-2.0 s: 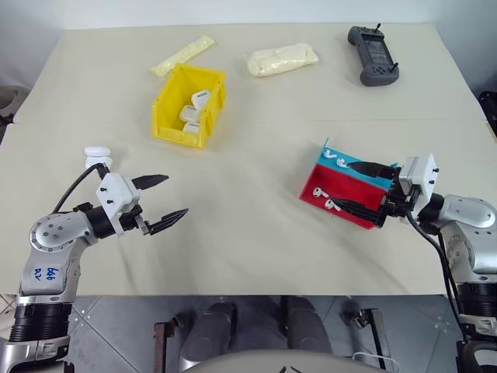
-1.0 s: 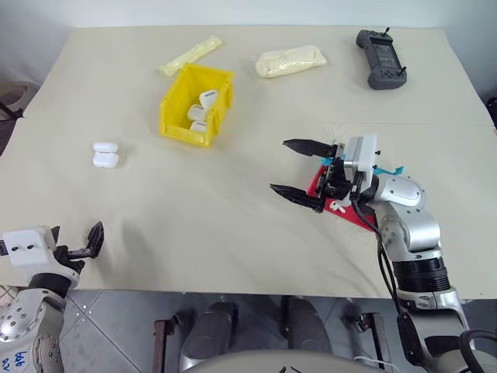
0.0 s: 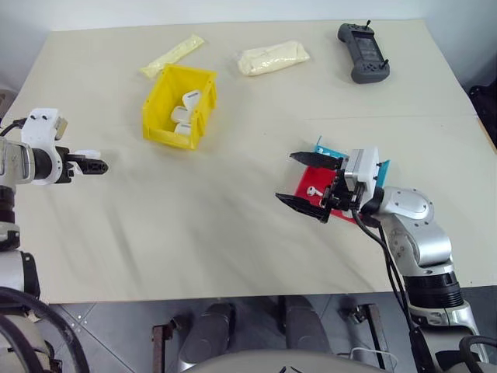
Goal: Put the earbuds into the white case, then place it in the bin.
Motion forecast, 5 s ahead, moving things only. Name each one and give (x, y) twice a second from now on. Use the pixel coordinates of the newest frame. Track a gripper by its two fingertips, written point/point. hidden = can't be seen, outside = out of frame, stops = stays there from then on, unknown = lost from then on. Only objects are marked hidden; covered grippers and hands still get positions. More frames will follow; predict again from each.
white earbud charging case: (88, 162) (88, 163) (88, 162) (87, 164) (89, 163) (92, 161) (88, 165) (120, 148) (248, 173) (285, 192) (275, 194)
white earbud: hidden (324, 203) (324, 203) (323, 202) (324, 202) (324, 202) (322, 202) (328, 204) (337, 206) stops
white earbud: (322, 152) (321, 152) (321, 152) (319, 152) (320, 152) (321, 152) (318, 152) (326, 154) (335, 156) stops
white earbud: hidden (332, 158) (332, 158) (332, 158) (332, 158) (332, 159) (330, 159) hidden (348, 165) stops
left gripper: (102, 165)/(108, 167) (104, 166)/(111, 170) (103, 167)/(110, 170) (98, 169)/(106, 175) (96, 170)/(104, 177) (96, 168)/(104, 175) (89, 171)/(101, 177) (113, 152)/(141, 164) (242, 170)/(262, 196) (278, 184)/(296, 220) (269, 187)/(285, 220)
right gripper: (290, 155)/(275, 194) (291, 156)/(274, 194) (292, 157)/(275, 195) (294, 156)/(277, 194) (294, 157)/(277, 195) (295, 156)/(277, 194) (294, 157)/(276, 195) (295, 156)/(280, 195) (360, 166)/(335, 202) (447, 214)/(412, 242) (363, 189)/(346, 225)

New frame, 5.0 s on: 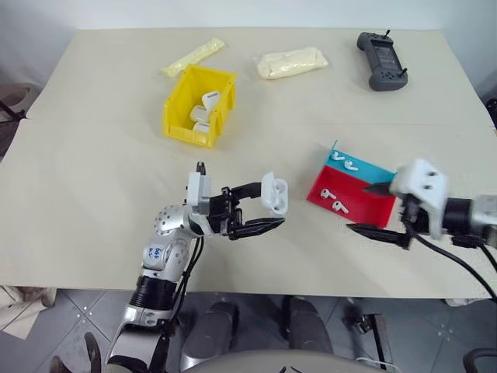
white earbud charging case: (275, 194) (279, 196) (283, 198) (283, 198) (283, 198) (281, 195) (281, 186) (282, 181) (282, 179) (282, 182) (281, 176)
white earbud: (339, 207) (340, 206) (340, 206) (339, 206) hidden (353, 197) (324, 163) (301, 149) (293, 160) (291, 167) (287, 168)
left gripper: (269, 187)/(285, 220) (273, 189)/(289, 222) (277, 190)/(293, 223) (278, 190)/(294, 224) (277, 190)/(294, 224) (276, 187)/(290, 221) (276, 182)/(290, 213) (278, 178)/(291, 208) (277, 177)/(291, 206) (278, 179)/(290, 209) (276, 174)/(289, 204)
right gripper: (363, 189)/(346, 225) (355, 192)/(342, 219) (346, 195)/(337, 213) (342, 197)/(333, 212) (338, 202)/(333, 209) (353, 194)/(349, 202) (324, 157)/(319, 166) (301, 140)/(293, 151) (293, 152)/(286, 162) (291, 159)/(284, 171) (290, 152)/(277, 188)

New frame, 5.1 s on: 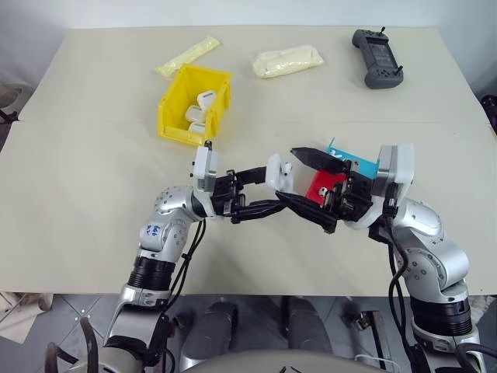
white earbud: (335, 154) hidden (332, 154) (335, 155) (331, 153) (328, 154) (327, 153) (326, 153) (325, 152) (324, 152) hidden
right gripper: (290, 150)/(276, 192) (362, 167)/(339, 204) (427, 183)/(397, 210) (378, 118)/(360, 148) (349, 141)/(344, 168) (343, 144)/(340, 167) (339, 146)/(336, 164) (338, 148)/(335, 163) (345, 148)/(342, 169) (334, 145)/(332, 166) (324, 144)/(321, 161)

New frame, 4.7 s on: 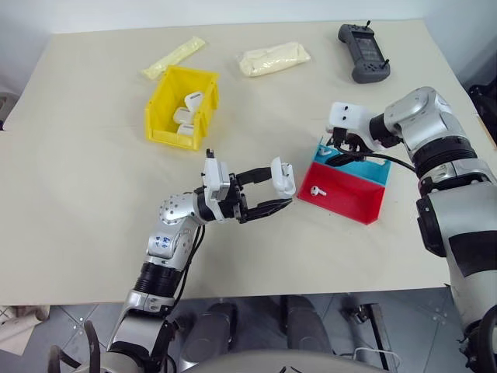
white earbud charging case: (283, 177) (282, 176) (281, 175) (281, 175) (280, 173) (279, 166) (280, 161) (281, 162) (281, 162) (282, 162) (276, 174)
white earbud: (287, 169) (285, 167) (284, 166) (284, 166) (283, 164) (282, 158) (284, 154) (285, 153) (285, 154) (286, 153) (281, 167)
white earbud: (324, 152) hidden hidden hidden (330, 139) (315, 144) (296, 152) (287, 161) (287, 164) (288, 166) (281, 181)
left gripper: (279, 172)/(293, 200) (277, 170)/(292, 199) (276, 169)/(291, 197) (276, 169)/(290, 197) (275, 167)/(289, 195) (275, 160)/(288, 188) (276, 156)/(289, 183) (277, 157)/(291, 183) (277, 157)/(291, 183) (278, 157)/(292, 183) (272, 166)/(282, 195)
right gripper: (327, 144)/(325, 163) (322, 144)/(318, 159) (318, 146)/(314, 157) (320, 145)/(317, 153) (327, 138)/(324, 146) (315, 137)/(312, 144) (297, 144)/(294, 149) (290, 154)/(287, 158) (290, 157)/(287, 160) (292, 159)/(288, 162) (305, 170)/(301, 176)

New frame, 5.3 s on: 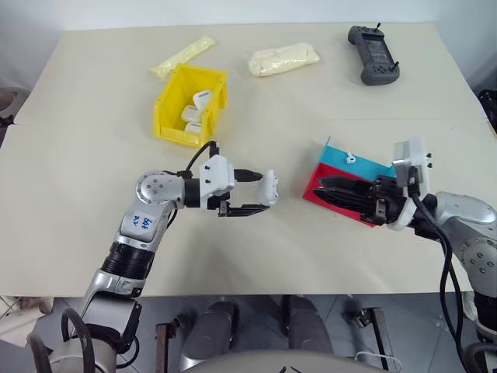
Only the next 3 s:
white earbud charging case: (269, 188) (261, 183) (248, 175) (216, 157) (197, 144) (178, 131) (171, 126)
left gripper: (265, 176)/(270, 207) (256, 173)/(264, 201) (241, 167)/(253, 193) (206, 153)/(225, 172) (182, 134)/(206, 156) (159, 116)/(187, 139) (149, 134)/(175, 162)
right gripper: (318, 180)/(312, 190) (314, 177)/(309, 189) (324, 170)/(315, 188) (334, 163)/(318, 194) (337, 158)/(317, 191) (340, 153)/(317, 188) (342, 155)/(320, 191)

